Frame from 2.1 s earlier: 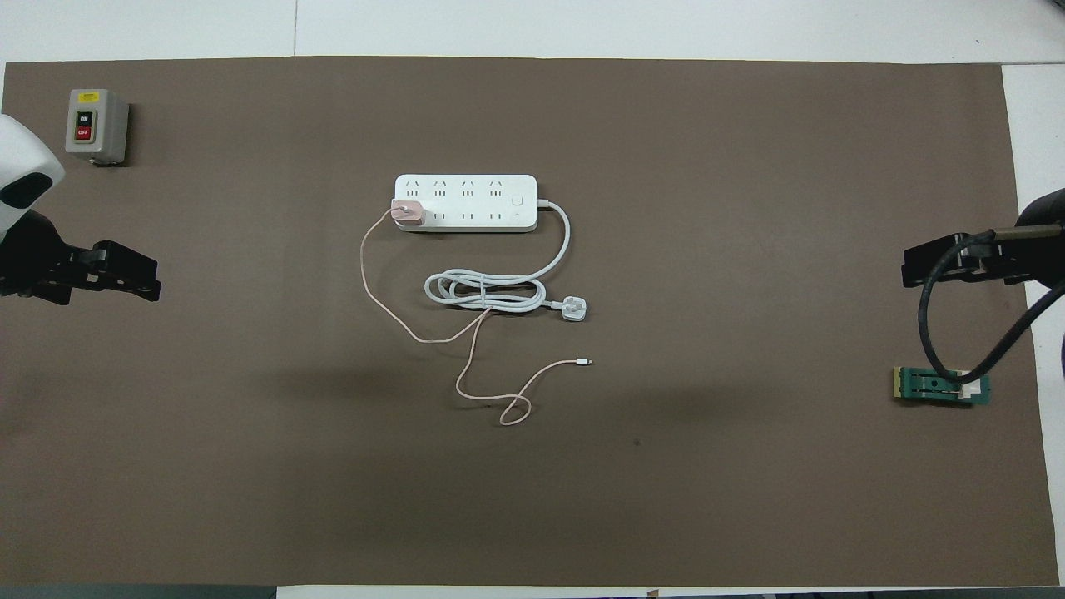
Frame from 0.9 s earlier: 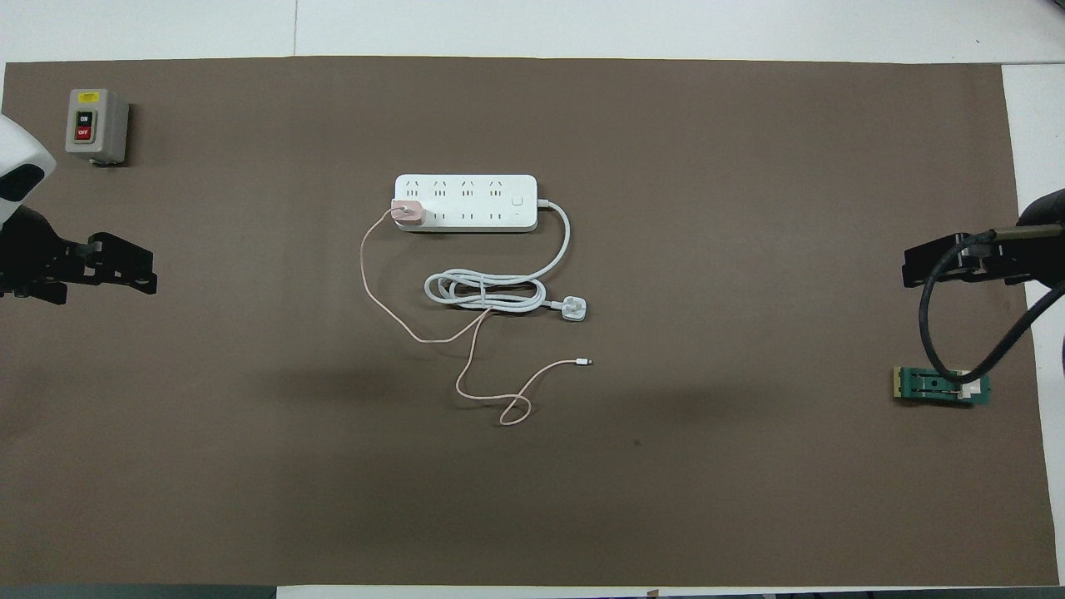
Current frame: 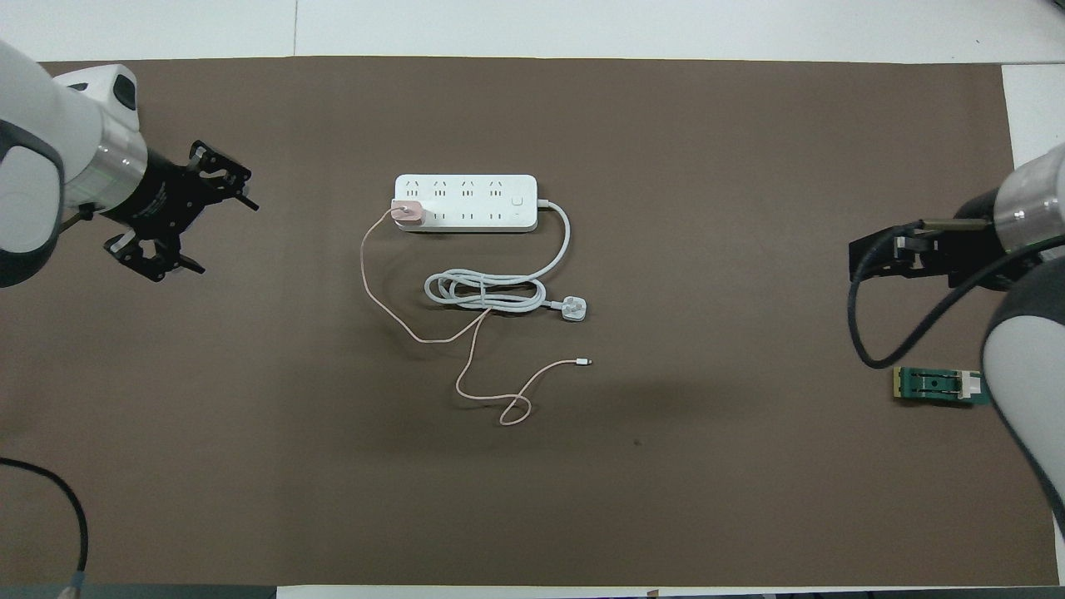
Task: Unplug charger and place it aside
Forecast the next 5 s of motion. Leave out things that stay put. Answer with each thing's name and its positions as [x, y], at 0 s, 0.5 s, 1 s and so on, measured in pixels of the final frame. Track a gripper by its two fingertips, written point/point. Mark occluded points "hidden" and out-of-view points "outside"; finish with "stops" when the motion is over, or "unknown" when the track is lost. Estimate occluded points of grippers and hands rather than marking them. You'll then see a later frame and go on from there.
pink charger with cable: [408, 211] [408, 211] [408, 211] [408, 211] [408, 211] [408, 211] [408, 211] [408, 211] [398, 209] [343, 193] [178, 206]
robot's left gripper: [247, 204]/[198, 263] [318, 150]/[316, 215] [392, 175]/[394, 235] [401, 190]/[404, 246] [404, 199]/[406, 230] [404, 203]/[406, 222] [404, 203]/[406, 222] [405, 203]/[406, 223] [404, 203]/[405, 222] [340, 184]/[340, 205] [186, 198]/[179, 221]
robot's right gripper: [947, 275]/[855, 270] [761, 273]/[690, 241] [621, 275]/[575, 222] [539, 253]/[518, 196] [516, 239]/[504, 184] [514, 229]/[503, 174] stops

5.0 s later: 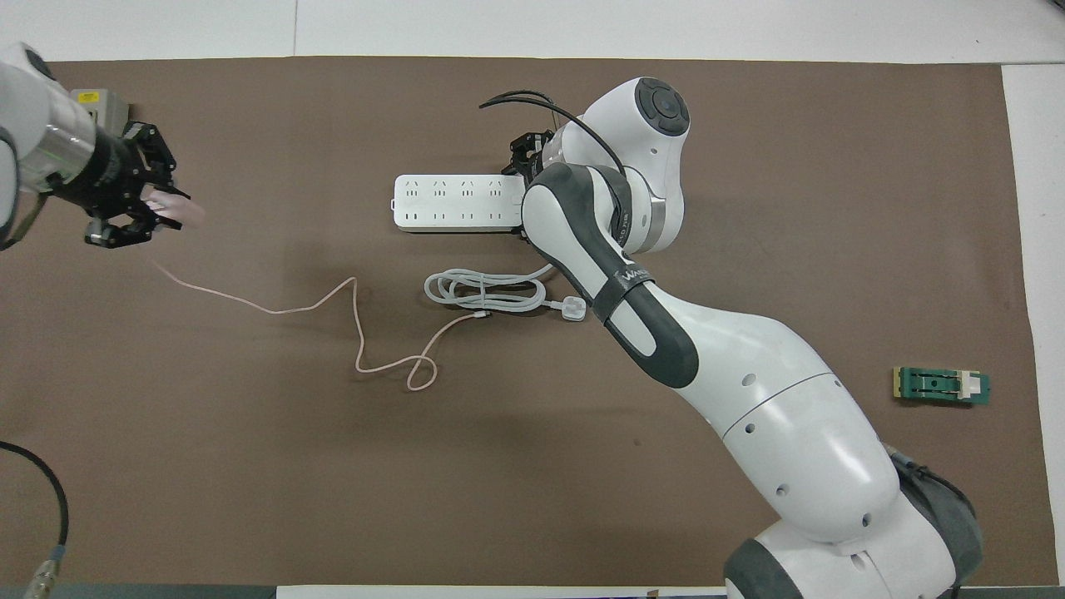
pink charger with cable: [171, 206] [93, 248] [136, 264] [77, 230] stops
robot's left gripper: [179, 199]/[172, 222] [43, 232]/[29, 255] [73, 217]/[32, 274] [97, 229]/[28, 273] [128, 292]/[44, 313] [127, 301]/[44, 314] [140, 302]/[57, 311] [138, 301]/[55, 311] [139, 295]/[55, 305] [129, 282]/[41, 289] [128, 278]/[40, 280]
robot's right gripper: [516, 227]/[507, 175] [514, 226]/[504, 172] [551, 210]/[536, 148] [665, 192]/[633, 124] [808, 191]/[749, 129] [932, 176]/[842, 153] [1035, 177]/[936, 186] outside/[1001, 279] outside/[982, 287] outside/[982, 286] outside/[966, 288]

